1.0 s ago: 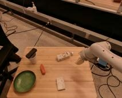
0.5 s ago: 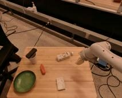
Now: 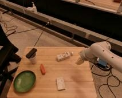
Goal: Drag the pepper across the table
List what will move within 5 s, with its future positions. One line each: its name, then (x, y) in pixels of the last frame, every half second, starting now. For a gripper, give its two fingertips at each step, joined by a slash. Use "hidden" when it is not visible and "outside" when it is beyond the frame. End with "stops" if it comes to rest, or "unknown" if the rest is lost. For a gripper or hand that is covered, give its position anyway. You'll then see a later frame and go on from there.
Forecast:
robot's right gripper: (77, 64)/(80, 54) (77, 64)/(80, 54) (77, 64)/(80, 54) (66, 61)/(68, 50) (56, 61)/(57, 50) (47, 63)/(47, 52) (47, 63)/(47, 52) (45, 66)/(45, 56) (41, 70)/(42, 61) (41, 74)/(42, 65) (41, 74)/(42, 65)

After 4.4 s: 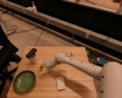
red pepper: (43, 69) (43, 69) (43, 69) (43, 69) (41, 70) (41, 69) (45, 69) (49, 69) (55, 69) (62, 71) (68, 72)
robot's right gripper: (41, 74)/(42, 64) (41, 74)/(42, 65) (42, 74)/(43, 65) (42, 74)/(44, 65) (42, 73)/(43, 68) (44, 70)/(44, 70) (48, 70)/(48, 69) (52, 71)/(52, 70) (59, 71)/(59, 70) (65, 73)/(65, 72) (71, 74)/(72, 74)

